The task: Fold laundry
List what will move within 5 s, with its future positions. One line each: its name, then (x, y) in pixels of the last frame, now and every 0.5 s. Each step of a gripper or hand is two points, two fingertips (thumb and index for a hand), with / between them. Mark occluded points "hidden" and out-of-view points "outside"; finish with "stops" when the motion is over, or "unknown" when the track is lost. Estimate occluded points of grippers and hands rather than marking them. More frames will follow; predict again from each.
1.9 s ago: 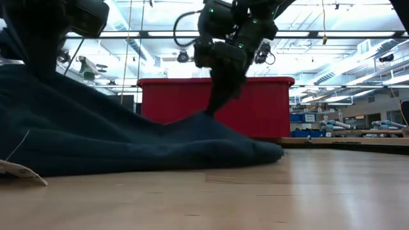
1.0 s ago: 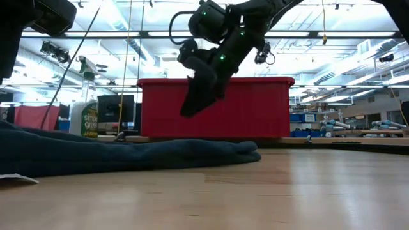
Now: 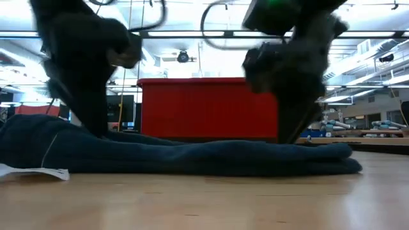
dark blue pants: (163, 152) (165, 152) (176, 158) (202, 173) (220, 175) (224, 176) (218, 176) (216, 174) (218, 172) (214, 164) (184, 134)
robot's left gripper: (103, 136)/(107, 135) (160, 114)/(164, 110) (145, 108)/(148, 101) (71, 158)/(67, 155) (150, 114)/(149, 111) (90, 128)/(97, 116) (81, 156)/(103, 136) (116, 158)/(133, 143) (132, 153)/(135, 149) (147, 113)/(147, 113) (167, 63)/(167, 62)
robot's right gripper: (284, 145)/(288, 149) (249, 126)/(252, 129) (269, 168)/(273, 168) (279, 118)/(286, 127) (185, 71)/(191, 81) (194, 94)/(202, 108) (184, 127)/(195, 144) (166, 137)/(175, 157) (160, 149)/(165, 160) (166, 114)/(166, 115) (181, 95)/(182, 95)

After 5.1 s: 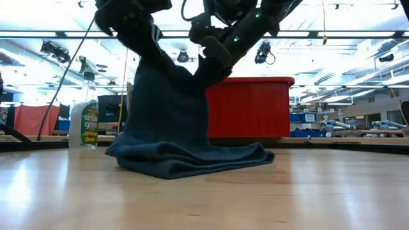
dark blue pants: (178, 128) (182, 128) (203, 136) (228, 143) (243, 149) (212, 149) (177, 132) (176, 138) (174, 144) (174, 156) (166, 158)
robot's left gripper: (167, 70)/(166, 69) (177, 74)/(176, 74) (193, 72)/(192, 71) (222, 65)/(222, 65) (206, 63)/(206, 63) (178, 66)/(178, 66) (181, 69)/(180, 68) (177, 84)/(177, 83) (181, 111)/(171, 102) (174, 76)/(159, 46) (155, 121)/(145, 107)
robot's right gripper: (188, 94)/(189, 95) (216, 81)/(221, 85) (225, 84)/(237, 89) (268, 69)/(285, 78) (302, 63)/(313, 77) (196, 142)/(208, 149) (173, 115)/(178, 119) (236, 47)/(240, 55) (263, 73)/(269, 80) (233, 70)/(238, 76) (216, 131)/(223, 137)

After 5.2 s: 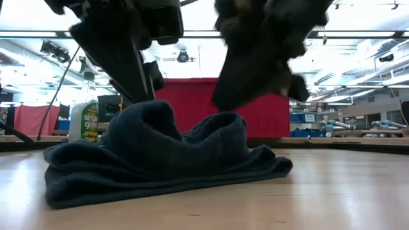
dark blue pants: (160, 160) (160, 160) (160, 159) (160, 155) (162, 153) (163, 152) (123, 148) (63, 143) stops
robot's left gripper: (151, 114)/(140, 97) (176, 102)/(168, 81) (167, 108)/(161, 89) (153, 82)/(156, 63) (124, 82)/(125, 61) (138, 87)/(139, 69) (95, 166)/(101, 166) (9, 127)/(22, 117) (128, 84)/(110, 73) (104, 92)/(68, 83) (194, 54)/(177, 40)
robot's right gripper: (218, 104)/(225, 111) (234, 98)/(235, 103) (231, 128)/(228, 130) (218, 87)/(218, 88) (246, 152)/(244, 152) (212, 55)/(216, 67) (202, 20)/(211, 36) outside/(220, 2) outside outside outside

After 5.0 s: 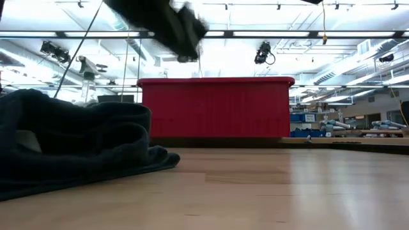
dark blue pants: (62, 146) (62, 146) (35, 146) (39, 146) (43, 147) (37, 146) (32, 145) stops
robot's left gripper: (194, 54)/(177, 40) (118, 110)/(97, 108) (41, 157)/(33, 158) outside (81, 145)/(76, 145) (71, 139)/(73, 142) (74, 113)/(74, 113) (43, 127)/(43, 122) (142, 67)/(145, 64) (168, 46)/(172, 43) (186, 70)/(191, 67)
robot's right gripper: outside outside outside outside/(221, 7) outside/(218, 9) outside/(224, 0) outside/(235, 6) (201, 6)/(206, 19) (203, 40)/(210, 49) (230, 56)/(237, 61) (238, 84)/(245, 87)

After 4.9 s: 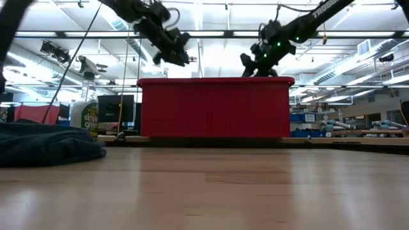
white garment: hidden hidden hidden hidden hidden hidden (219, 72) (220, 63) (223, 54) (227, 47) (230, 39)
human hand: outside outside outside outside (335, 25)/(341, 53) (331, 27)/(327, 60) outside outside outside outside outside
robot's left gripper: (185, 66)/(190, 63) (184, 94)/(190, 91) (179, 100)/(184, 97) (174, 101)/(180, 98) (171, 102)/(176, 100) (171, 101)/(176, 99) (177, 79)/(182, 78) (213, 26)/(215, 22) (224, 5)/(224, 4) outside outside
robot's right gripper: (239, 80)/(246, 84) (234, 90)/(240, 92) (234, 99)/(240, 102) (225, 82)/(231, 84) (216, 112)/(222, 114) (225, 116)/(225, 116) (219, 53)/(220, 54) outside outside outside outside

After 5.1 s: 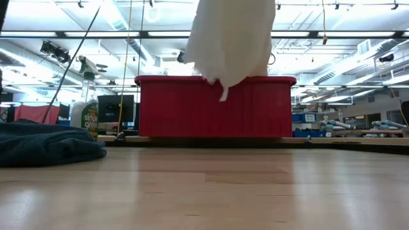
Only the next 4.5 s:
white garment: (231, 38) (244, 63) (224, 79) (182, 89) (183, 75) (207, 73) (189, 87) (184, 96) (183, 98) (182, 99)
robot's right gripper: outside outside outside (264, 9)/(264, 12) outside outside (291, 1)/(291, 20) (255, 43)/(259, 75) (208, 78)/(218, 106) (177, 107)/(188, 121)

